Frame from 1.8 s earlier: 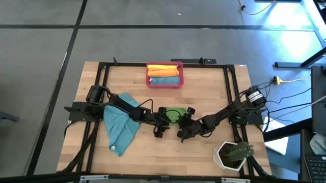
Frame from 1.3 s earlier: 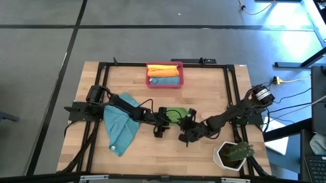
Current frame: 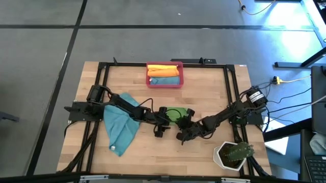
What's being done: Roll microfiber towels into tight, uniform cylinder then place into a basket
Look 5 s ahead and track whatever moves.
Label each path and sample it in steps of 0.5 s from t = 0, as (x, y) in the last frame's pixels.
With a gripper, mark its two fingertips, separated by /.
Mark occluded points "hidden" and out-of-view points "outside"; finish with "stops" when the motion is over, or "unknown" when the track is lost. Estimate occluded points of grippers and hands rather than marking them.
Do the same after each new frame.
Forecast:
robot's left gripper: (171, 121)/(170, 128) (171, 121)/(170, 127) (171, 121)/(170, 127) (171, 120)/(170, 126) (170, 118)/(170, 122) (170, 120)/(170, 120) (171, 126)/(171, 126) (173, 125)/(173, 125) (174, 114)/(174, 114) stops
robot's right gripper: (175, 122)/(177, 119) (174, 125)/(175, 122) (177, 121)/(178, 119) (177, 118)/(178, 116) (177, 119)/(178, 116) (177, 118)/(178, 115) (179, 117)/(180, 114) (184, 115)/(185, 112) stops

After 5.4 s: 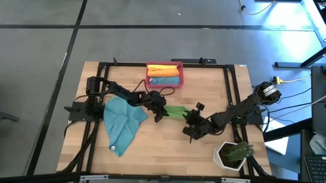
robot's left gripper: (169, 116)/(169, 116) (169, 115)/(169, 115) (169, 114)/(169, 114) (170, 113)/(170, 115) (172, 107)/(172, 111) (171, 114)/(170, 120) (170, 113)/(170, 121) (172, 114)/(171, 122) (171, 114)/(170, 121) (170, 110)/(169, 117) (168, 109)/(167, 114)
robot's right gripper: (183, 114)/(184, 111) (178, 120)/(179, 117) (175, 114)/(176, 111) stops

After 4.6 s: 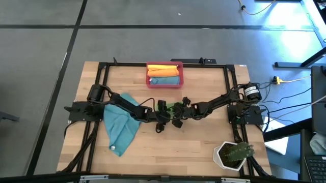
robot's left gripper: (169, 109)/(169, 116) (168, 109)/(167, 114) (167, 112)/(167, 112) (169, 115)/(169, 115) (169, 116)/(169, 116) (169, 117)/(169, 117) (169, 116)/(169, 116) (169, 117)/(169, 117) (169, 115)/(169, 118) (170, 109)/(170, 114) (171, 109)/(170, 116)
robot's right gripper: (174, 114)/(175, 111) (174, 114)/(175, 111) (179, 109)/(180, 106) (181, 109)/(182, 106) (181, 109)/(182, 106) (179, 116)/(180, 113) (172, 122)/(173, 119) (172, 114)/(173, 112) stops

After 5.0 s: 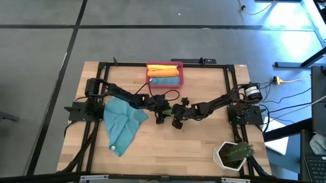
robot's left gripper: (171, 109)/(170, 116) (172, 104)/(173, 112) (172, 112)/(171, 120) (171, 115)/(169, 123) (171, 115)/(169, 122) (170, 112)/(168, 119) (168, 109)/(167, 116) (168, 107)/(167, 112) (168, 110)/(168, 112) (170, 108)/(168, 113) (170, 109)/(169, 115)

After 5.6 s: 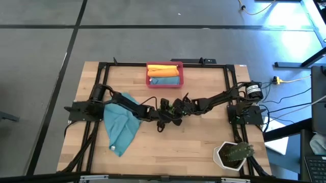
green microfiber towel: (174, 109) (175, 108) (175, 108) (175, 108) (176, 108) (176, 107) (177, 107) (177, 108) (173, 97) (168, 84) (164, 79)
robot's left gripper: (170, 107)/(169, 112) (170, 105)/(169, 111) (171, 103)/(171, 110) (170, 102)/(169, 110) (168, 107)/(168, 110) (168, 110)/(168, 110) (169, 111)/(169, 111) (169, 113)/(169, 113) (165, 104)/(165, 104) (156, 77)/(156, 77) (155, 79)/(155, 79)
robot's right gripper: (174, 115)/(175, 112) (174, 115)/(175, 112) (174, 115)/(175, 112) (174, 115)/(175, 112) (178, 111)/(179, 109) (184, 106)/(185, 103) (186, 118)/(186, 111) (187, 111)/(188, 106) (184, 102)/(184, 102) (176, 79)/(176, 78) (174, 81)/(174, 80)

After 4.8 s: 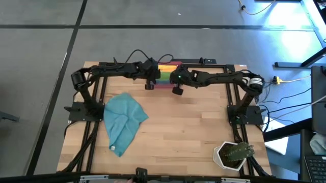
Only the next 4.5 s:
robot's left gripper: (155, 75)/(155, 75) (154, 76)/(153, 79) (150, 72)/(150, 77) (147, 93)/(147, 98) (127, 115)/(127, 120) (127, 116)/(130, 120) (123, 118)/(126, 122) (124, 119)/(127, 123) (127, 119)/(127, 119) (129, 121)/(129, 122)
robot's right gripper: (174, 77)/(174, 77) (174, 82)/(175, 78) (178, 75)/(181, 68) (177, 89)/(179, 82) (175, 106)/(175, 98) stops

